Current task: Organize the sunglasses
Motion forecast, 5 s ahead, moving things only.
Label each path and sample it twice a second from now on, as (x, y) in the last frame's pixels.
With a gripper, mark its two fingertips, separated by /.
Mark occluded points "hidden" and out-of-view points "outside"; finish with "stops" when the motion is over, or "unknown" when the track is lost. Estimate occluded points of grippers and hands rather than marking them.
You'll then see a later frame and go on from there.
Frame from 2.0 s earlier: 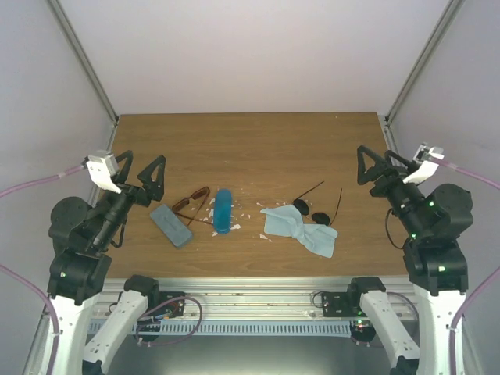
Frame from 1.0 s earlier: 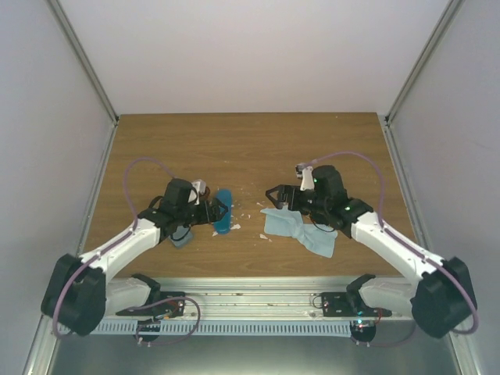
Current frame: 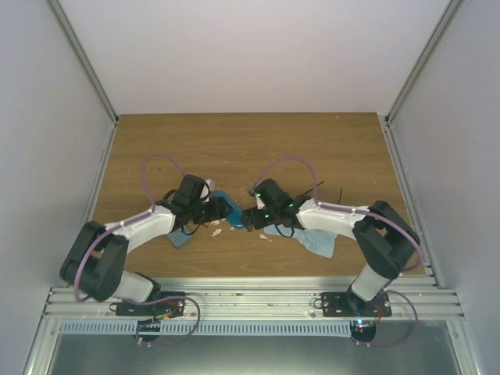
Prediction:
translucent blue glasses case: (230, 209) (227, 208) (228, 197) (231, 182) (233, 172) (232, 175) stops
robot's left gripper: (216, 214)/(232, 209) (192, 205)/(209, 197) (190, 209)/(207, 199) (211, 191)/(225, 188) (225, 182)/(232, 187) (227, 178)/(231, 182) (229, 180)/(231, 183) (228, 182)/(233, 183) (226, 181)/(232, 177) (225, 182)/(232, 177) (222, 187)/(232, 179)
robot's right gripper: (242, 221)/(262, 213) (232, 226)/(248, 214) (232, 226)/(244, 216) (238, 187)/(246, 181) (237, 194)/(238, 190) (238, 197)/(237, 193) (237, 199)/(238, 192) (244, 190)/(252, 180) (247, 191)/(257, 182) (248, 189)/(252, 185) (251, 189)/(253, 188)

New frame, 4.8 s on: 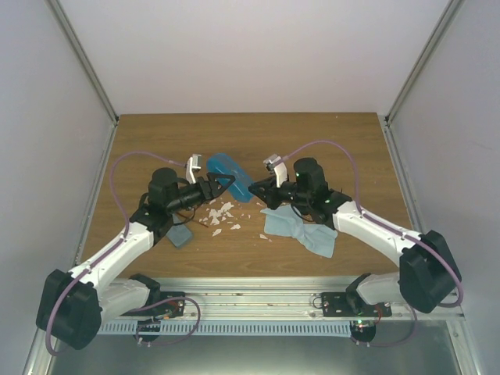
translucent blue glasses case: (230, 177) (239, 177) (242, 172) (244, 180) (243, 184) (240, 181) stops
robot's left gripper: (224, 183)/(233, 177) (218, 193)/(228, 183) (215, 197)/(226, 188) (211, 183)/(221, 177) (229, 181)/(233, 180) (227, 196)/(230, 194) (227, 196)/(230, 195) (223, 187)/(228, 186) (228, 196)/(237, 194) (224, 198)/(233, 195) (221, 200)/(230, 197)
robot's right gripper: (249, 189)/(251, 187) (260, 185)/(262, 184) (262, 178)/(264, 176) (266, 182)/(268, 181) (264, 182)/(266, 181) (260, 176)/(262, 174) (253, 179)/(262, 173) (254, 180)/(265, 175) (260, 222)/(271, 218) (266, 232)/(272, 229) (264, 229)/(265, 229)

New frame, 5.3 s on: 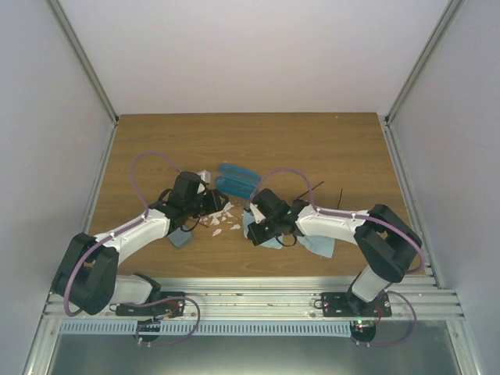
light blue square cleaning cloth: (263, 230) (255, 235) (255, 235) (255, 235) (255, 235) (255, 234) (254, 234) (253, 236) (252, 239) stops
robot's left gripper: (219, 202)/(228, 199) (220, 207)/(230, 203) (231, 215)/(243, 214) (233, 218)/(245, 218) (238, 217)/(243, 217) (240, 216)/(240, 216) (239, 212)/(240, 212) (237, 219)/(238, 219) (236, 227)/(237, 227) (236, 230)/(237, 230) (231, 235)/(241, 236)
robot's right gripper: (249, 237)/(249, 237) (240, 234)/(251, 229) (269, 220)/(280, 218) (269, 220)/(278, 218) (268, 218)/(273, 217) (271, 217)/(271, 217) (270, 216)/(270, 216) (268, 226)/(268, 226) (267, 232)/(268, 231) (265, 236)/(266, 236) (260, 251)/(267, 248)

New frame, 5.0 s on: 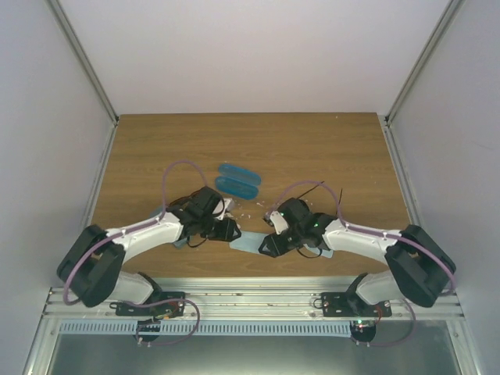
light blue square cleaning cloth: (251, 242) (251, 242) (251, 242) (251, 242) (251, 242) (251, 242) (251, 242) (252, 241) (251, 231) (250, 219) (243, 201)
robot's left gripper: (230, 234)/(241, 235) (236, 234)/(240, 234) (234, 237)/(237, 236) (229, 232)/(240, 231) (225, 242)/(235, 242) (225, 242)/(236, 241) (230, 241)/(238, 241) (233, 240)/(235, 240) (234, 238)/(234, 238) (239, 220)/(240, 220) (232, 188)/(233, 188)
robot's right gripper: (260, 251)/(267, 247) (260, 241)/(264, 240) (266, 236)/(271, 235) (273, 233)/(288, 232) (267, 247)/(278, 245) (270, 244)/(271, 244) (271, 244)/(271, 244) (271, 244)/(271, 244) (268, 233)/(269, 233) (263, 215)/(263, 215) (251, 196)/(251, 196)

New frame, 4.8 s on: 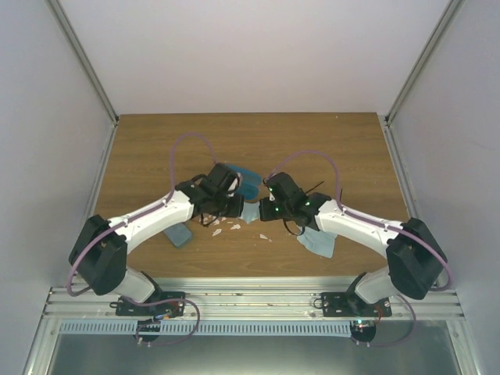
light blue square cleaning cloth: (251, 212) (235, 189) (232, 184) (233, 184) stops
robot's left gripper: (240, 209)/(241, 209) (223, 181)/(223, 181) (222, 182)/(223, 182) (223, 179)/(223, 179) (223, 180)/(224, 180) (220, 180)/(223, 180) (215, 180)/(222, 180) (223, 178)/(225, 178) (225, 182)/(226, 182) stops
robot's right gripper: (261, 207)/(261, 207) (244, 185)/(244, 185) (245, 183)/(245, 183) (247, 182)/(247, 182) (249, 188)/(250, 188) (250, 189)/(251, 189) (249, 186)/(255, 186) (241, 184)/(244, 184) (242, 186)/(245, 186) (244, 186)/(247, 186) (250, 185)/(252, 185)

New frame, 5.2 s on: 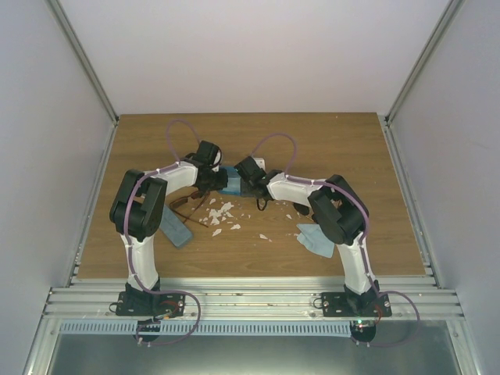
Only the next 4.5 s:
robot's left gripper: (223, 185)/(225, 185) (224, 180)/(226, 179) (226, 181)/(228, 180) (229, 183)/(231, 183) (227, 185)/(229, 185) (226, 186)/(228, 185) (225, 186)/(227, 186) (225, 184)/(229, 183) (194, 167)/(208, 164) (177, 188)/(191, 184)
robot's right gripper: (252, 187)/(253, 187) (251, 179)/(260, 179) (249, 187)/(264, 187) (246, 185)/(263, 184) (249, 184)/(265, 184) (251, 185)/(267, 185) (256, 182)/(273, 182) (254, 176)/(272, 176) (237, 180)/(254, 177) (203, 200)/(219, 195)

